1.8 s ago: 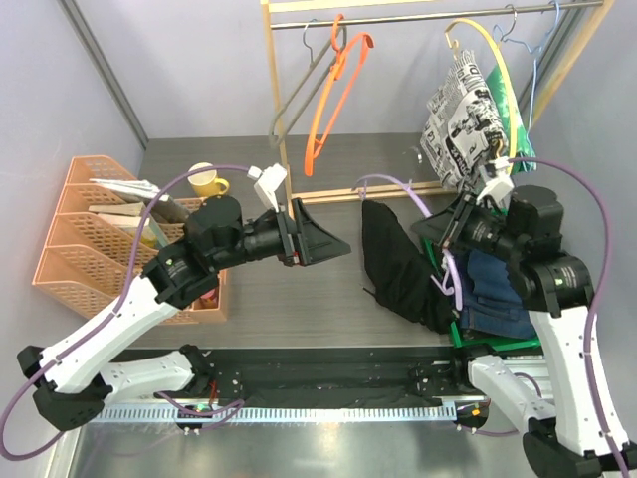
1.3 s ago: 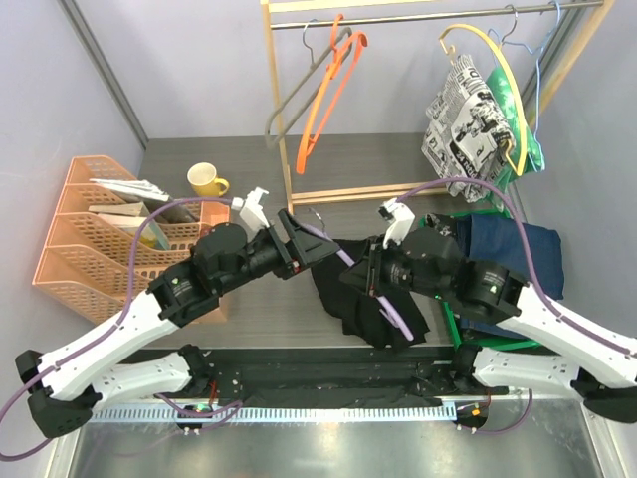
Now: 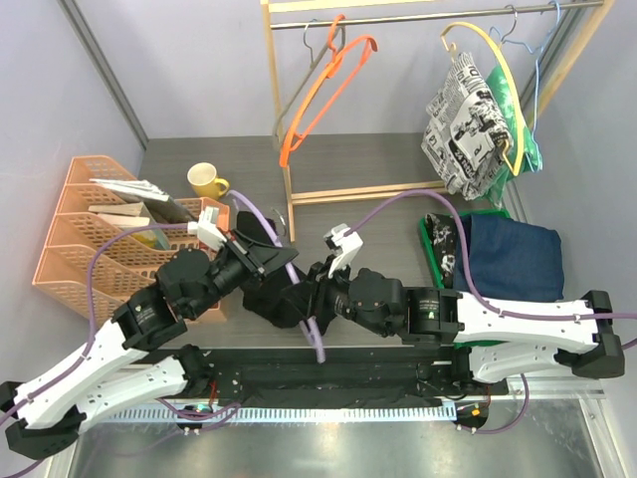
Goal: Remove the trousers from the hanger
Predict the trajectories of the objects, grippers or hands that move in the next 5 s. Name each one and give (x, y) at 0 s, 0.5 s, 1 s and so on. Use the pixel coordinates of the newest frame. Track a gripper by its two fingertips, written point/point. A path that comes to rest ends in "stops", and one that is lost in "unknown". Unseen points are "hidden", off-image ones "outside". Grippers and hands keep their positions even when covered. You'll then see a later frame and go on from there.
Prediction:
purple hanger: (279, 269) (237, 270) (220, 271) (222, 273) (229, 278) (233, 280) (227, 277) (210, 284) (193, 291) (191, 294) (192, 285)
black trousers: (281, 279) (239, 279) (228, 279) (230, 280) (234, 281) (242, 279) (255, 266) (257, 294) (254, 294) (261, 278) (327, 234)
robot's left gripper: (293, 250)/(294, 250) (251, 247)/(251, 247) (227, 240)/(227, 239) (233, 244)/(233, 243) (238, 246)/(238, 246) (254, 250)/(254, 249) (230, 257)/(230, 257) (204, 273)/(203, 272) (185, 273)/(185, 273) (193, 276)/(193, 275) (216, 274)/(217, 273)
robot's right gripper: (283, 291)/(290, 287) (308, 307)/(329, 274) (277, 342)/(289, 301) (253, 337)/(264, 295) (245, 310)/(256, 283) (232, 293)/(233, 291) (261, 275)/(262, 274) (262, 278)/(263, 278) (267, 257)/(267, 256) (274, 237)/(274, 236) (333, 168)/(334, 168)

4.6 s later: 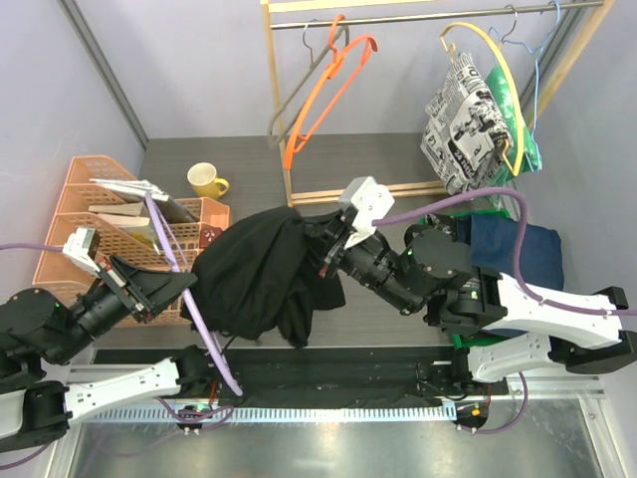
purple hanger: (191, 294) (193, 281) (191, 267) (196, 263) (202, 261) (208, 261) (215, 262) (221, 264) (227, 264) stops
black trousers: (265, 274) (353, 218) (402, 221) (485, 248) (506, 258) (498, 261) (498, 265) stops
robot's left gripper: (198, 275)/(198, 275) (219, 273)/(220, 273) (225, 270)/(226, 270) (228, 275)/(229, 275) (233, 276)/(234, 276) (237, 279)/(238, 279) (243, 280)/(244, 280) (250, 281)/(251, 281) (255, 284)/(256, 285) (258, 267)/(259, 267) (251, 254)/(252, 254)
robot's right gripper: (285, 218)/(286, 218) (349, 165)/(350, 164) (421, 177)/(421, 177) (518, 192)/(519, 193) (524, 203)/(525, 204) (520, 206)/(520, 206) (520, 236)/(521, 236) (501, 226)/(525, 244) (514, 220)/(548, 246) (443, 249)/(478, 259) (347, 292)/(378, 280)

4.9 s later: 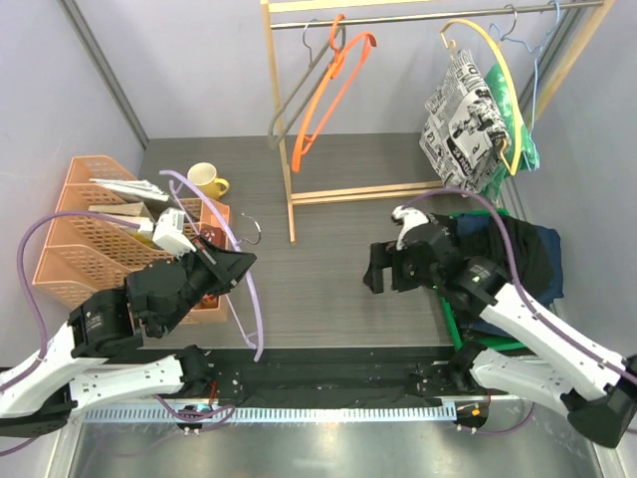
purple hanger: (225, 259) (228, 269) (228, 264) (239, 261) (315, 248) (348, 204) (371, 156) (378, 110) (383, 74) (371, 69) (339, 76)
robot's left gripper: (254, 255)/(255, 255) (245, 253)/(245, 252) (248, 250)/(248, 249) (250, 256)/(257, 244) (254, 266)/(273, 258) (235, 262)/(258, 260) (222, 266)/(244, 266) (216, 267)/(238, 268) (215, 266)/(237, 266) (218, 265)/(241, 266) (227, 267)/(249, 268)
robot's right gripper: (365, 281)/(395, 274) (292, 346)/(313, 318) (268, 343)/(278, 330) (281, 327)/(284, 324) (347, 315)/(350, 314) (370, 269)/(374, 269) (366, 218)/(370, 218) (367, 174)/(371, 174) (377, 148)/(381, 148) (362, 143)/(365, 143) (342, 149)/(345, 148)

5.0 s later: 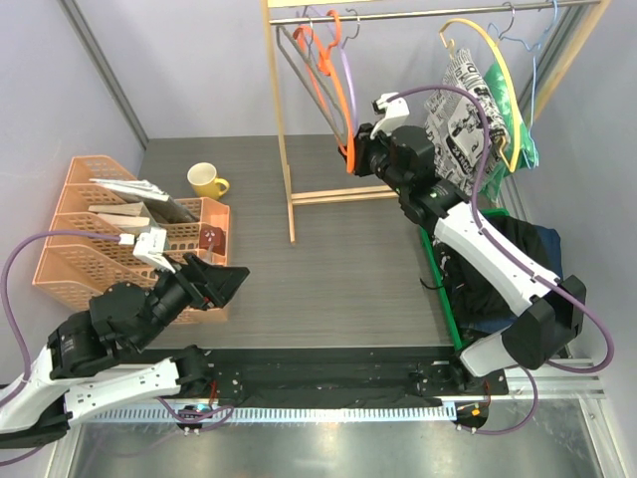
purple hanger: (338, 76) (350, 87) (350, 96) (354, 100) (354, 100) (353, 100) (352, 100) (347, 101) (346, 106) (347, 112) (349, 114)
yellow hanger: (492, 91) (492, 91) (492, 91) (492, 91) (490, 90) (486, 86) (481, 80) (465, 85) (459, 85) (458, 85) (453, 86)
newspaper-print trousers: (464, 126) (464, 126) (464, 126) (464, 126) (462, 125) (458, 117) (452, 107) (435, 116) (429, 110) (429, 104) (420, 104)
robot's left gripper: (226, 267)/(249, 268) (237, 268)/(260, 269) (245, 268)/(269, 268) (263, 269)/(289, 269) (270, 266)/(296, 269) (277, 267)/(305, 271) (274, 266)/(301, 270) (273, 265)/(300, 270) (264, 259)/(294, 262) (262, 255)/(295, 257) (261, 253)/(293, 254)
robot's right gripper: (342, 148)/(346, 148) (344, 181)/(372, 176) (396, 215)/(431, 214) (481, 163)/(530, 177) (508, 85)/(557, 93) (498, 97)/(508, 98) (480, 97)/(485, 97) (469, 94)/(474, 94) (461, 97)/(465, 97) (458, 99)/(462, 99) (452, 100)/(456, 99)

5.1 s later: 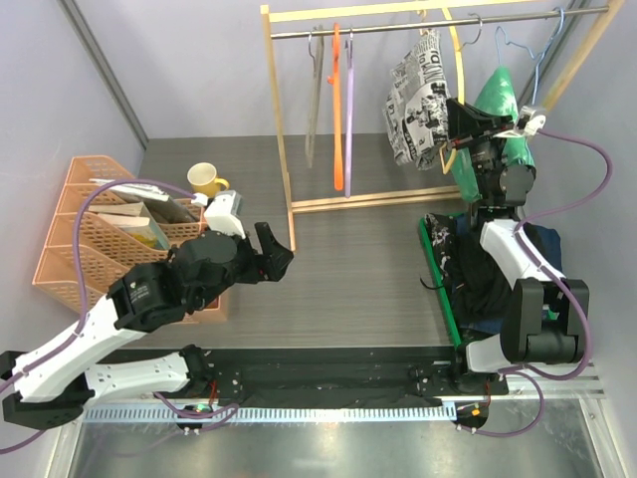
purple hanger: (349, 114) (349, 114) (347, 114) (347, 121) (347, 123) (346, 123) (343, 123) stops
yellow hanger: (451, 86) (450, 87) (449, 89) (447, 104) (438, 157) (424, 224) (398, 254) (368, 271) (334, 284) (300, 288) (282, 300)
newspaper-print trousers: (417, 104) (416, 104) (414, 104) (417, 131) (415, 194) (405, 265) (390, 293) (374, 307) (349, 310) (314, 304) (296, 314)
robot's left gripper: (259, 252)/(291, 253) (259, 249)/(292, 248) (264, 250)/(295, 249) (273, 255)/(301, 254) (282, 257)/(305, 256) (312, 265)/(327, 259) (331, 268)/(340, 252) (346, 257)/(350, 238) (336, 258)/(337, 256) (310, 264)/(310, 263) (295, 274)/(295, 273)
robot's right gripper: (451, 99)/(455, 98) (450, 95)/(453, 94) (452, 101)/(456, 100) (454, 119)/(458, 118) (450, 154)/(453, 155) (424, 220)/(427, 221) (397, 258)/(399, 258) (359, 278)/(361, 278) (328, 291)/(331, 290) (322, 309)/(340, 293) (330, 333)/(349, 308)

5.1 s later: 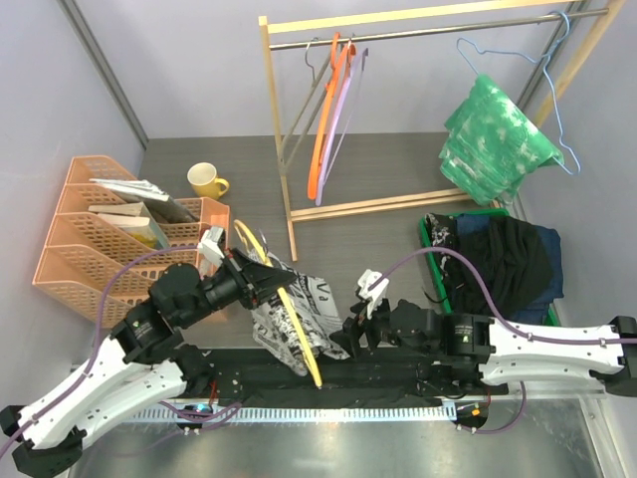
yellow hanger: (281, 301) (268, 303) (262, 303) (262, 303) (257, 302) (246, 302) (237, 300) (228, 296) (224, 296) (225, 292) (229, 291)
newspaper-print trousers: (295, 315) (274, 322) (271, 319) (274, 320) (274, 317) (274, 315) (289, 301) (314, 270) (366, 251) (385, 259) (432, 203)
robot's left gripper: (294, 274)/(294, 273) (283, 276)/(283, 275) (275, 275)/(275, 274) (275, 276)/(275, 274) (273, 273)/(273, 272) (255, 281)/(255, 280) (252, 282)/(252, 282) (251, 282)/(252, 281) (249, 289)/(250, 288) (256, 288)/(257, 287) (259, 290)/(260, 290)
robot's right gripper: (331, 335)/(350, 309) (317, 364)/(325, 326) (293, 346)/(308, 308) (280, 343)/(293, 308) (274, 316)/(279, 307) (283, 304)/(284, 302) (287, 289)/(289, 287) (308, 238)/(309, 236) (384, 211)/(386, 210) (398, 242)/(400, 241) (452, 176)/(454, 176)

